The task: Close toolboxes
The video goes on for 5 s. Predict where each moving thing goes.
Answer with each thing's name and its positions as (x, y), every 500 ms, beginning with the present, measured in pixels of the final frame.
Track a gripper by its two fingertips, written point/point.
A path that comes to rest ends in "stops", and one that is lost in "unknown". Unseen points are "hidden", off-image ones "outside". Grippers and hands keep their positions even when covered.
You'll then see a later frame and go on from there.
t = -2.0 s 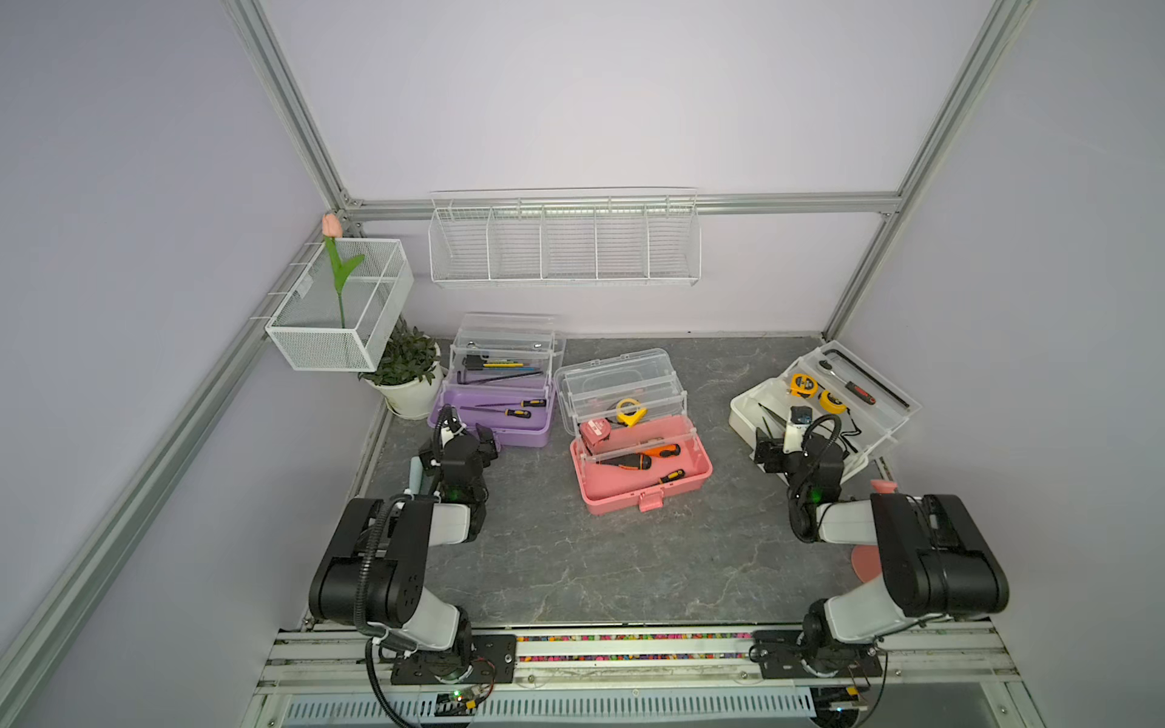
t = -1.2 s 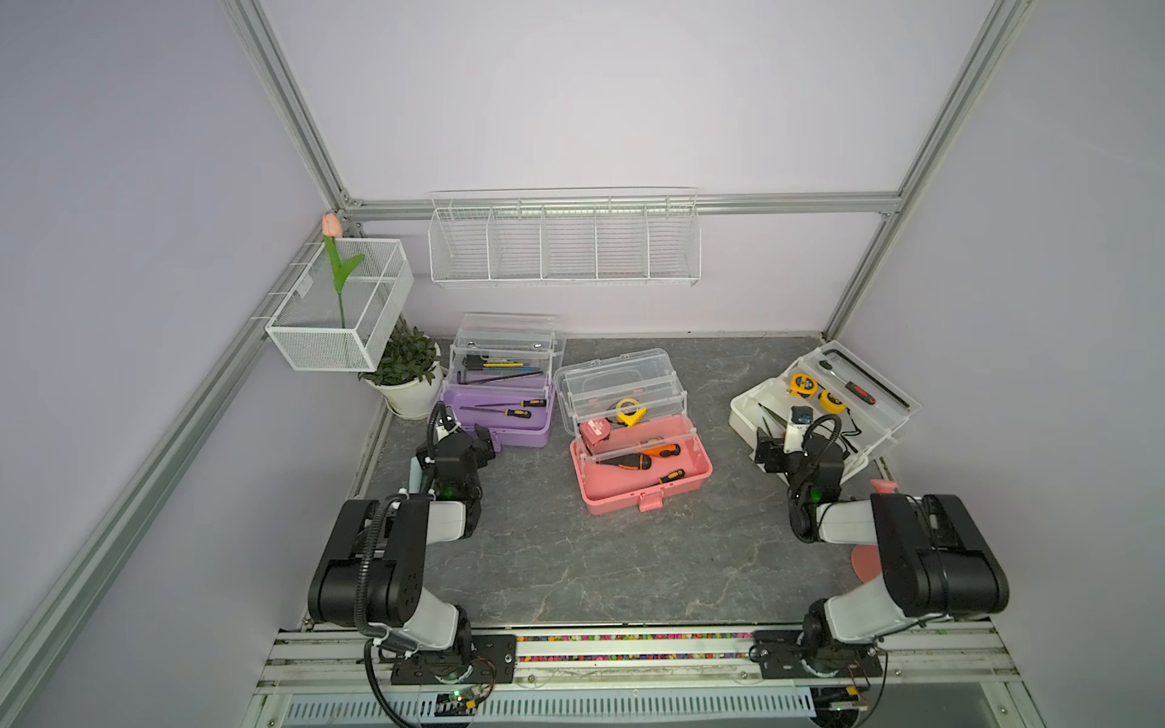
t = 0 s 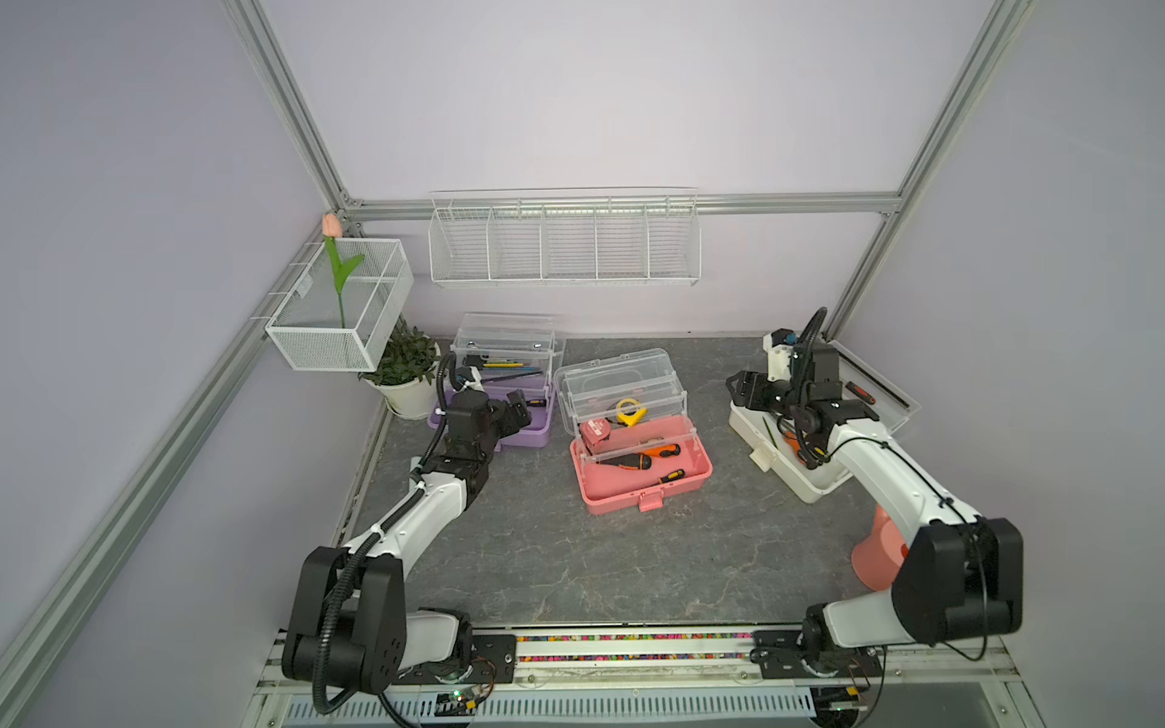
pink toolbox with clear lid: (633, 433) (633, 433) (633, 433) (633, 433) (633, 433) (633, 433) (632, 432) (630, 433) (630, 438) (631, 447) (635, 457)
robot's left gripper: (480, 408)/(520, 393) (490, 407)/(529, 393) (481, 408)/(518, 389) (480, 408)/(518, 389) (507, 397)/(539, 382) (517, 399)/(546, 385) (515, 394)/(544, 379) (508, 390)/(540, 375) (509, 365)/(541, 348) (548, 375)/(566, 363) (579, 391)/(589, 384)
robot's right gripper: (727, 382)/(757, 386) (688, 352)/(708, 352) (657, 347)/(675, 343) (655, 347)/(671, 342) (678, 353)/(693, 351) (660, 357)/(673, 354) (651, 357)/(663, 354) (658, 360)/(660, 360) (663, 357)/(665, 356) (662, 365)/(664, 364) (656, 373)/(661, 369)

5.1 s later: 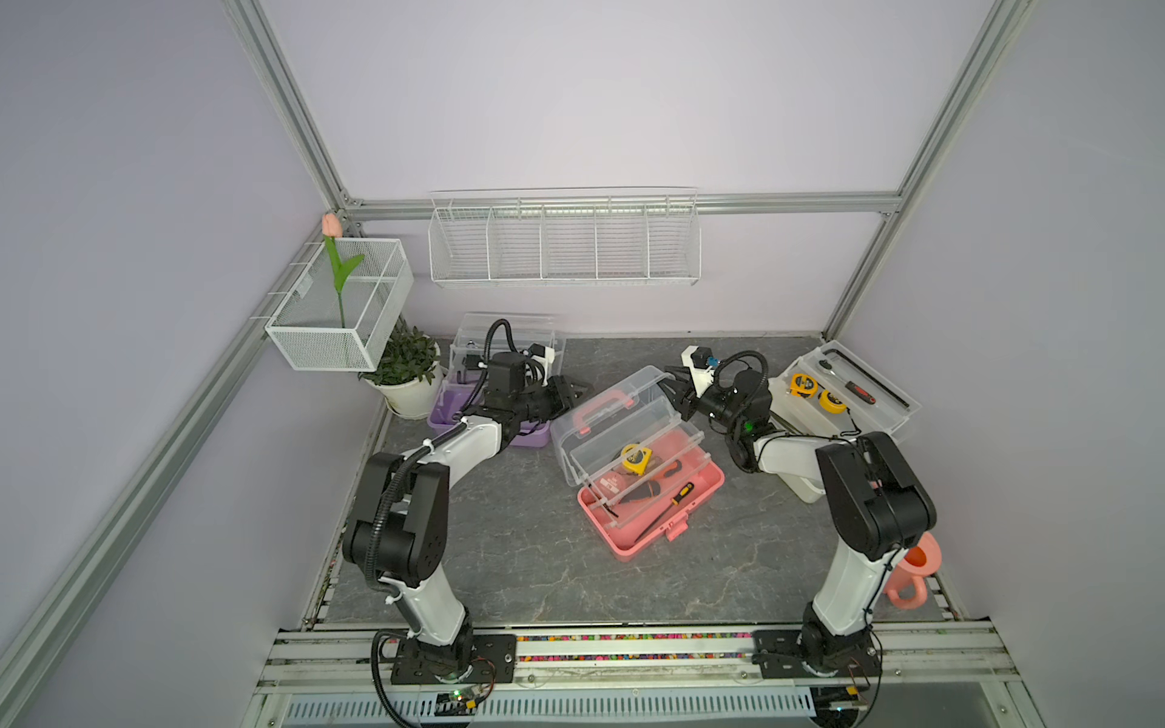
pink toolbox with clear lid: (635, 459) (638, 462) (642, 472) (646, 480) (649, 484) (646, 484) (629, 476) (599, 471) stops
robot's left gripper: (583, 396)/(593, 389) (597, 401)/(607, 394) (611, 406)/(622, 399) (614, 416)/(630, 408) (618, 422)/(640, 416) (610, 424)/(635, 420) (579, 410)/(609, 406) (559, 424)/(589, 418) (554, 428)/(584, 422) stops
robot's right gripper: (655, 378)/(665, 368) (667, 397)/(689, 381) (689, 445)/(714, 438) (700, 472)/(727, 472) (715, 487)/(742, 491) (706, 498)/(727, 502) (666, 488)/(686, 490) (634, 485)/(652, 483) (633, 514)/(652, 491) (626, 529)/(643, 500) (617, 513)/(635, 488)

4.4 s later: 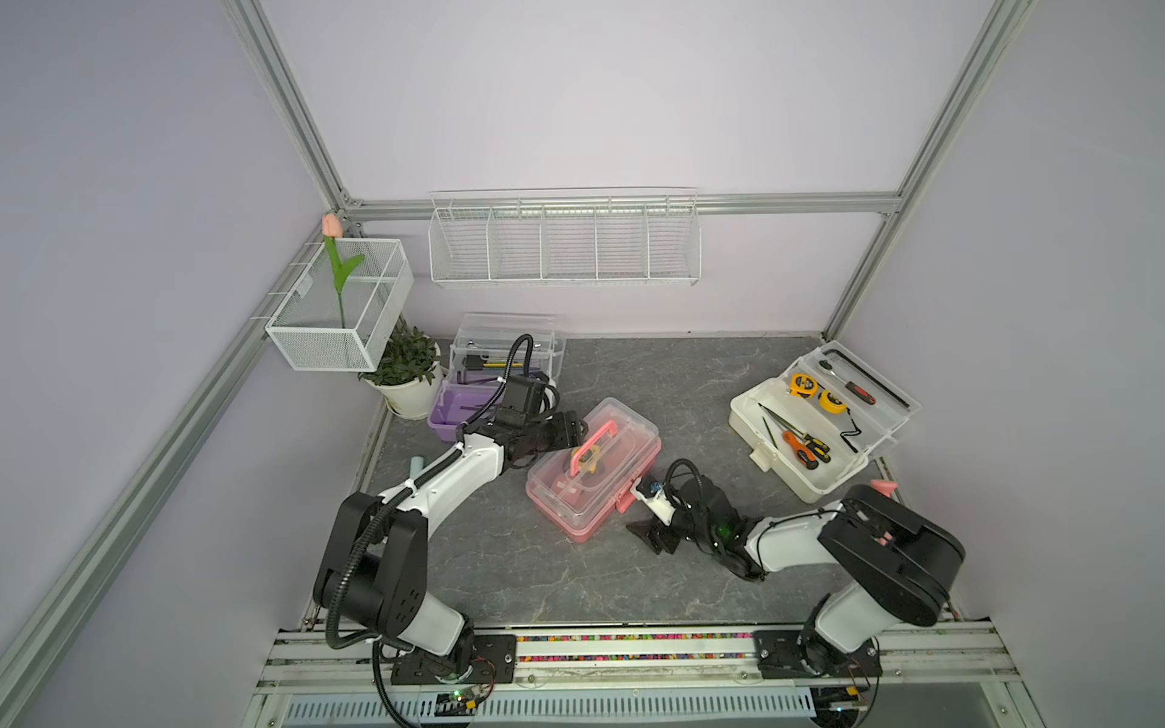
robot's right gripper: (628, 527)/(645, 498) (618, 516)/(636, 489) (619, 508)/(632, 489) (629, 514)/(642, 496) (632, 511)/(646, 492) (630, 507)/(643, 488) (611, 489)/(626, 467) (617, 483)/(633, 461) (654, 485)/(667, 479) (652, 506)/(663, 505) (640, 497)/(651, 496)

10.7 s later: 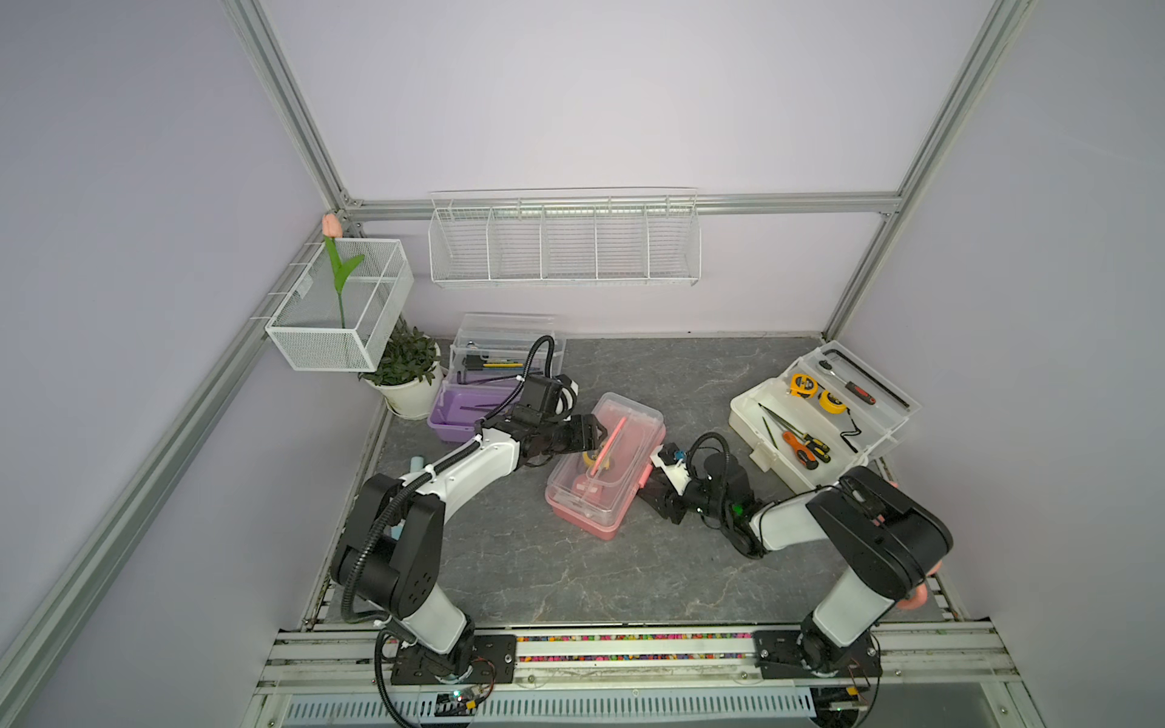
robot's right gripper: (636, 490)/(647, 475) (640, 490)/(651, 475) (644, 491)/(655, 476) (642, 492)/(649, 482) (646, 487)/(653, 476) (642, 483)/(648, 475) (655, 468)/(667, 460) (651, 463)/(663, 464) stops

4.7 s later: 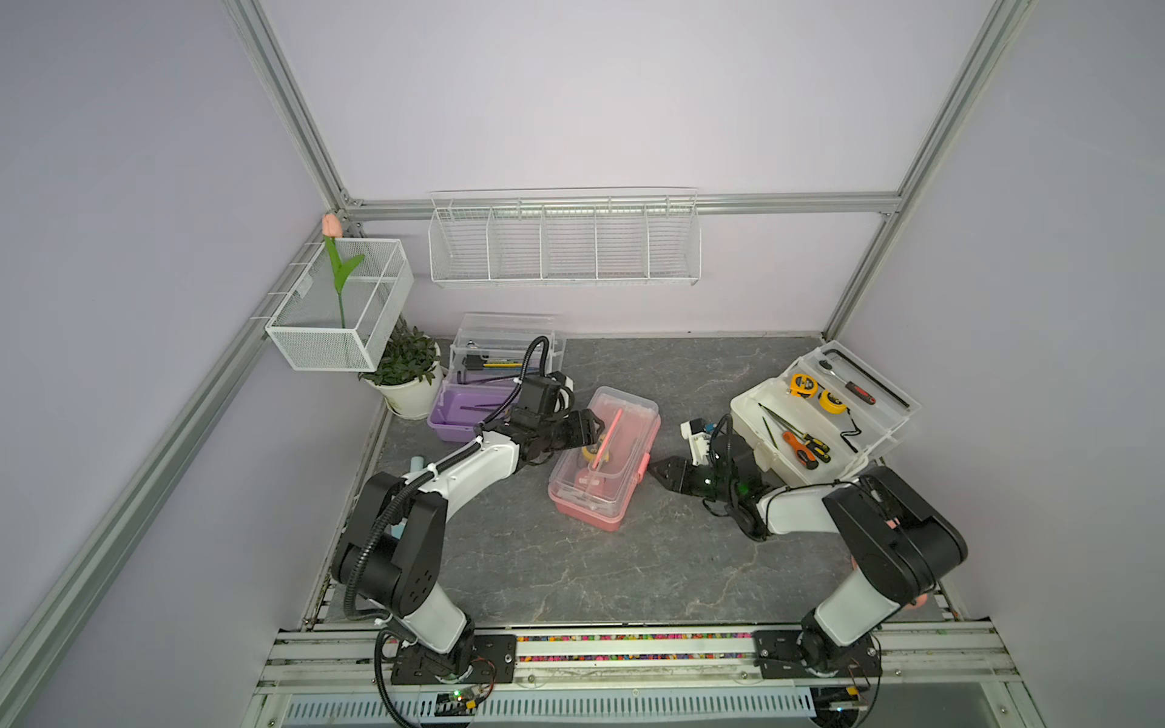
robot's right gripper: (647, 467)/(656, 469) (640, 464)/(652, 469) (639, 471)/(654, 464) (648, 497)/(666, 476) (637, 478)/(655, 455) stops

